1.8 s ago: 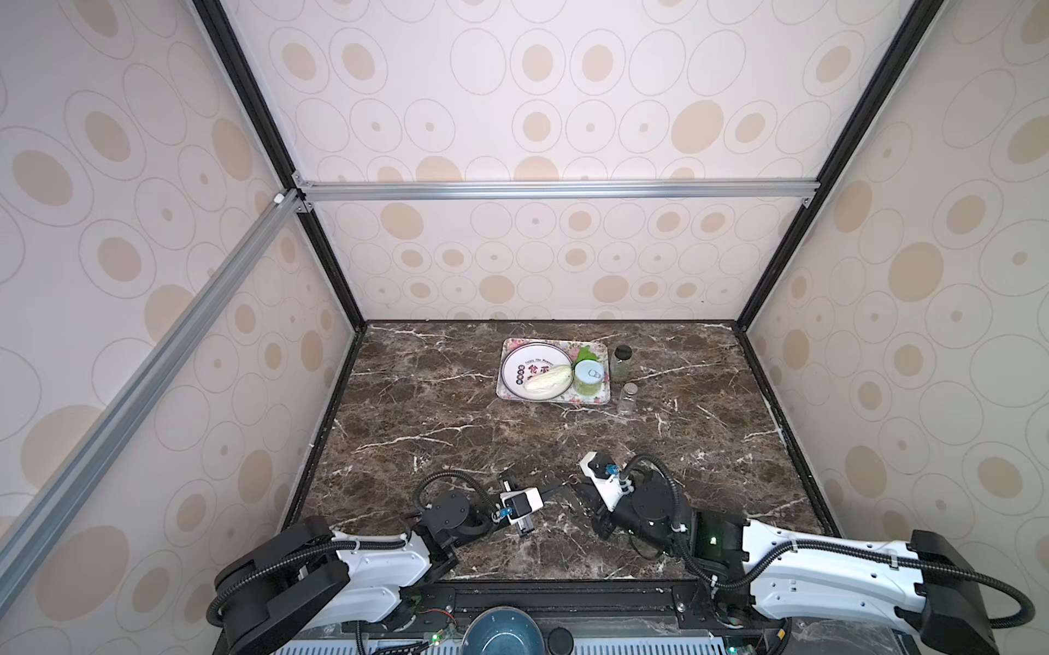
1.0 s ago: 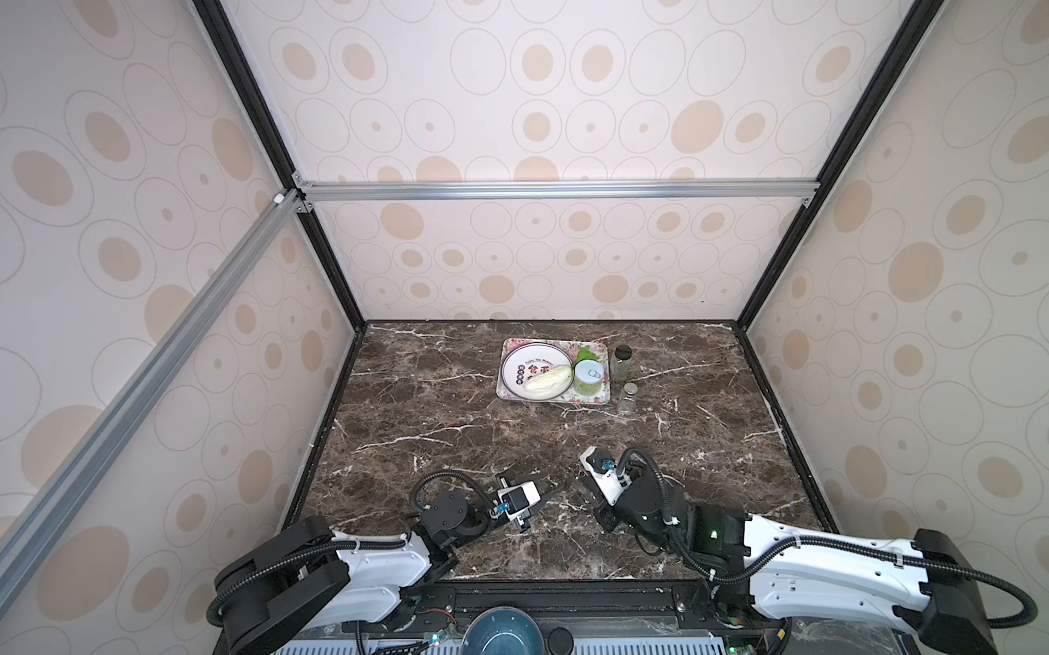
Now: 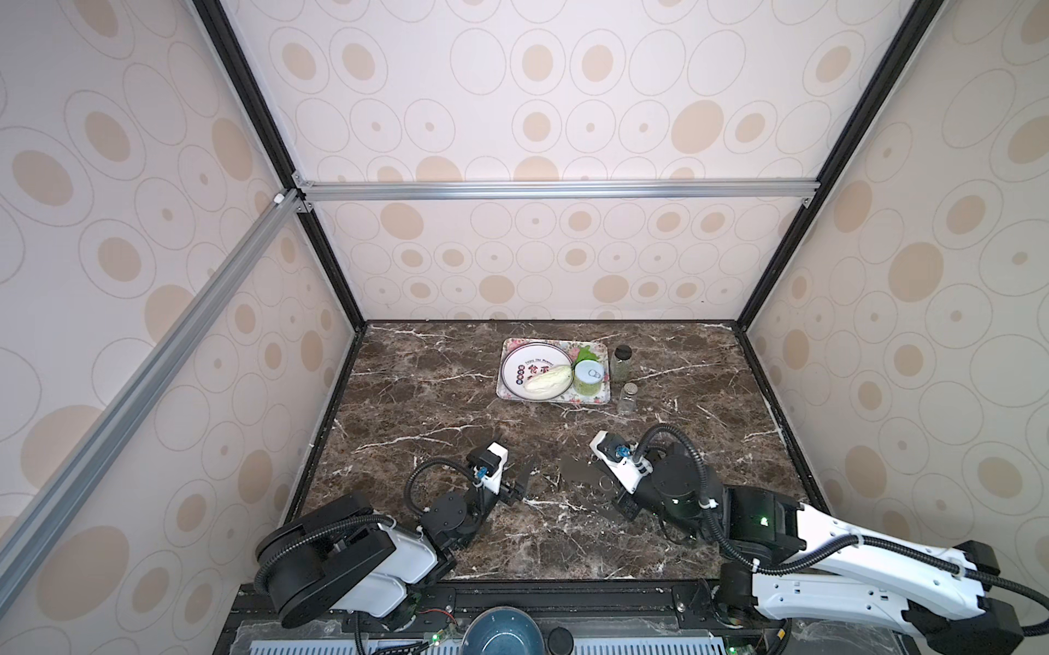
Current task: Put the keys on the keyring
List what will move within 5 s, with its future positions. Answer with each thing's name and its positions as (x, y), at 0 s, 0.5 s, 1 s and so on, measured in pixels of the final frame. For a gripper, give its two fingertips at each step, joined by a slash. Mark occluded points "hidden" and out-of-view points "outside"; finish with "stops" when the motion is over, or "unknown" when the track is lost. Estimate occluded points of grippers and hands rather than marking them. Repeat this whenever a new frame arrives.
grey oval keyring plate: (580, 475) (593, 492) (603, 507) (603, 509) (603, 512) (603, 513) (598, 511) (585, 506) (581, 499) (585, 507) (587, 516)
key with black tag: (557, 480) (570, 506) (581, 528) (585, 529) (589, 530) (585, 531) (580, 531) (582, 531) (564, 517) (584, 519) (569, 491)
robot's left gripper: (503, 435)/(533, 453) (494, 428)/(530, 449) (491, 428)/(531, 452) (490, 428)/(531, 452) (490, 429)/(530, 453) (489, 428)/(530, 452) (486, 428)/(528, 452) stops
robot's right gripper: (595, 458)/(595, 457) (599, 485)/(599, 484) (612, 480)/(612, 479) (613, 468)/(612, 468) (612, 463)/(612, 462) (605, 463)/(605, 463) (604, 472)/(604, 471) (584, 462)/(583, 462) (602, 472)/(601, 472) (617, 491)/(617, 491) (619, 505)/(619, 505)

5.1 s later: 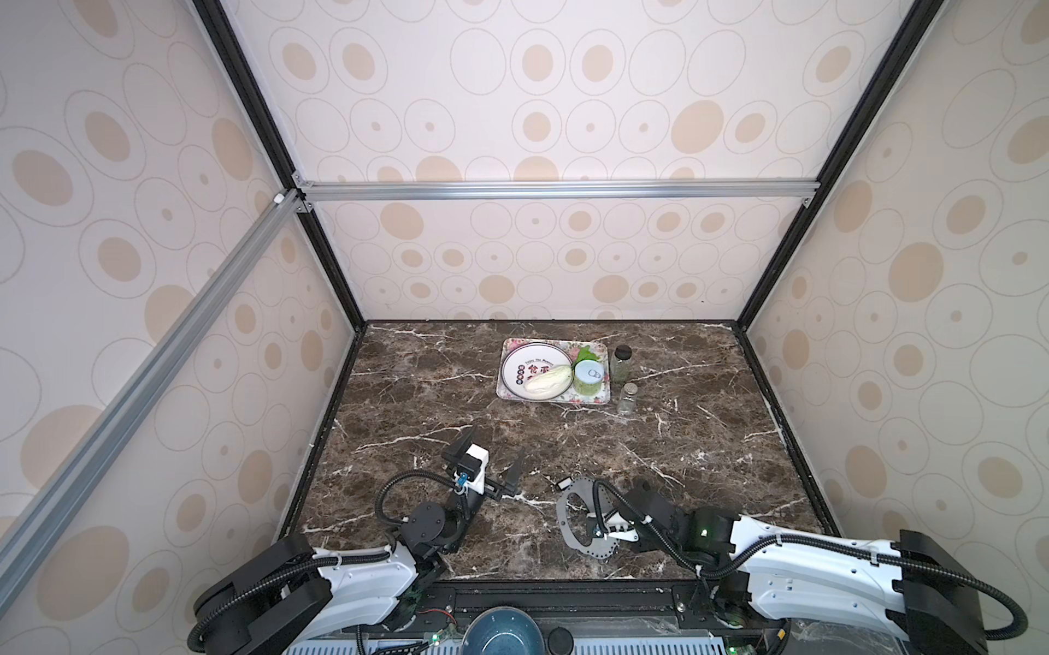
robot's left gripper: (480, 427)/(522, 448) (480, 427)/(523, 448) (480, 427)/(522, 448) (478, 426)/(521, 447) (461, 422)/(504, 434) (462, 423)/(505, 436) (419, 418)/(466, 421) (383, 429)/(426, 422) (388, 413)/(430, 407) stops
robot's right gripper: (621, 508)/(621, 507) (631, 510)/(631, 509) (637, 516)/(636, 508) (612, 486)/(625, 455) (588, 421)/(631, 407) (673, 436)/(723, 437) (682, 441)/(731, 444) (659, 445)/(702, 438) (661, 428)/(704, 425) (675, 416)/(718, 421) (673, 405)/(715, 408)

